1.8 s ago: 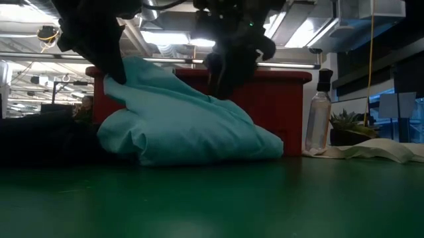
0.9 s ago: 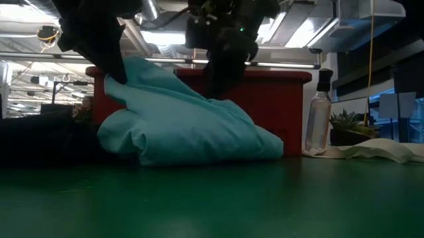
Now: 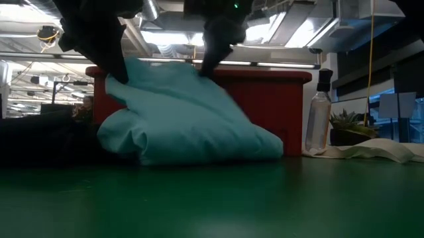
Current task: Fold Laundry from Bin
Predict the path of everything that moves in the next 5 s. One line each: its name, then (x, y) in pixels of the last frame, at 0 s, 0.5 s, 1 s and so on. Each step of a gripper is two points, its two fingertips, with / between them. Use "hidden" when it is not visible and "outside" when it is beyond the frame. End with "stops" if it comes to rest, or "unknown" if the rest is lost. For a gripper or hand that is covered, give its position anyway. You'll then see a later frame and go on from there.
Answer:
teal garment: (182, 119) (180, 118) (180, 123) (182, 125) (183, 127) (184, 129) stops
left gripper: (125, 84)/(127, 81) (127, 81)/(131, 79) (129, 91)/(133, 89) (129, 96)/(133, 94) (129, 101)/(134, 99) (123, 105)/(128, 103) (109, 108)/(115, 107) (96, 110)/(103, 111) (99, 85)/(110, 84) (115, 83)/(130, 81) (136, 98)/(152, 95)
right gripper: (203, 77)/(199, 75) (195, 75)/(191, 73) (198, 96)/(193, 94) (200, 99)/(195, 97) (201, 103)/(196, 101) (204, 104)/(199, 102) (206, 95)/(201, 92) (207, 83)/(201, 80) (205, 80)/(200, 77) (206, 91)/(200, 88) (209, 112)/(203, 109)

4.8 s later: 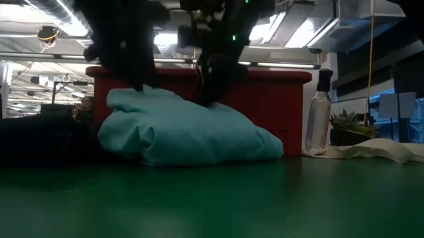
teal garment: (183, 129) (184, 134) (185, 137) (185, 136) (185, 137) (185, 136) (185, 136) stops
left gripper: (138, 91)/(154, 88) (134, 107)/(148, 105) (134, 114)/(148, 112) (168, 92)/(175, 91) (157, 120)/(166, 119) (166, 128)/(175, 126) (173, 110)/(179, 108) (161, 84)/(167, 82) (148, 76)/(154, 74) (134, 131)/(139, 129) (132, 135)/(137, 132)
right gripper: (206, 107)/(201, 103) (214, 120)/(207, 117) (211, 123)/(205, 119) (220, 106)/(215, 103) (235, 132)/(229, 129) (246, 144)/(239, 139) (233, 116)/(229, 113) (211, 97)/(207, 91) (191, 94)/(188, 88) (187, 151)/(181, 144) (191, 149)/(185, 141)

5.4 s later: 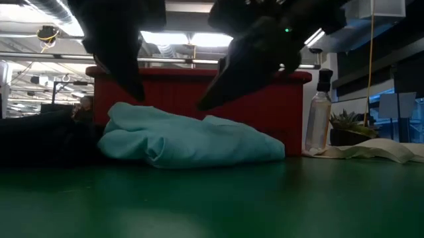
teal garment: (185, 138) (185, 138) (185, 138) (185, 138) (185, 138) (185, 138) (182, 138) (185, 139) (199, 140) (204, 141) (204, 140)
left gripper: (139, 102)/(144, 99) (179, 73)/(185, 66) (196, 77)/(206, 54) (193, 107)/(202, 93) (193, 108)/(204, 94) (197, 105)/(210, 89) (189, 102)/(198, 85) (149, 122)/(157, 107) (104, 159)/(136, 139) (107, 178)/(131, 151) (118, 168)/(122, 157)
right gripper: (202, 110)/(197, 105) (246, 111)/(236, 104) (285, 132)/(269, 123) (293, 143)/(277, 132) (284, 154)/(270, 140) (279, 159)/(272, 148) (280, 161)/(277, 154) (291, 163)/(289, 155) (307, 162)/(304, 155) (310, 159)/(306, 153) (309, 158)/(305, 151)

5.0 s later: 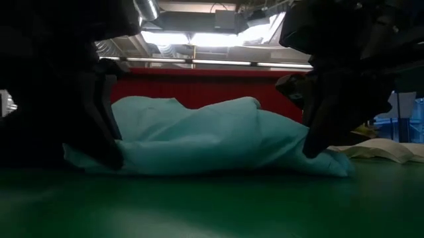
teal garment: (204, 140) (197, 123) (186, 109) (161, 111) (138, 95) (118, 78) (108, 69) (106, 64) (96, 61) (82, 70) (68, 83)
dark folded clothes: (53, 140) (53, 140) (53, 140) (54, 139) (58, 136) (62, 133) (65, 131) (67, 129) (66, 129) (63, 132) (61, 135)
left gripper: (118, 168)/(122, 157) (121, 126)/(126, 117) (121, 91)/(127, 84) (104, 83)/(110, 77) (93, 62)/(99, 57) (86, 40)/(92, 36) (79, 27)/(85, 24) (75, 22)/(81, 19) (61, 24)/(67, 20) (36, 40)/(42, 37) (15, 64)/(21, 60)
right gripper: (309, 158)/(305, 151) (253, 108)/(249, 101) (190, 68)/(186, 61) (106, 65)/(102, 59) (91, 45)/(87, 40) (84, 22)/(80, 17) (80, 10)/(76, 5) (79, 6)/(75, 1) (70, 6)/(66, 1) (52, 18)/(48, 12) (26, 36)/(22, 29)

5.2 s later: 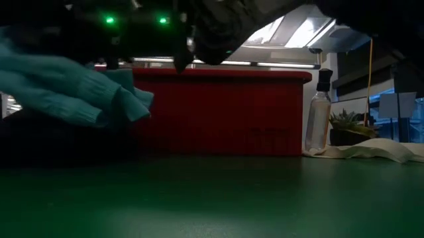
teal garment: (60, 85) (53, 97) (53, 99) stops
dark folded clothes: (60, 136) (58, 140) (57, 142) stops
right gripper: (8, 40)/(4, 32) (3, 61)/(0, 53) (4, 72)/(1, 58) (5, 75)/(1, 61) (3, 55)/(0, 38) (51, 46)/(48, 38) (69, 59)/(63, 53) (69, 61)/(64, 54) (78, 66)/(72, 60) stops

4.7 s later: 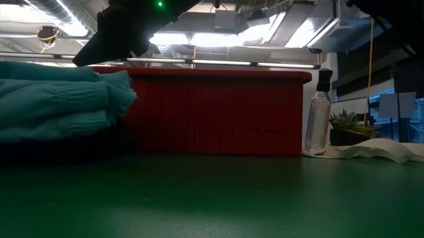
teal garment: (52, 101) (51, 101) (50, 92) (48, 92) (48, 95) stops
right gripper: (78, 67)/(72, 61) (78, 67)/(72, 61) (75, 63)/(69, 58) (66, 52)/(61, 45) (60, 51)/(54, 44) (53, 69)/(48, 62) (46, 76)/(40, 69) (50, 82)/(45, 75) (48, 82)/(43, 75) (44, 78)/(39, 71) (38, 64)/(33, 57)

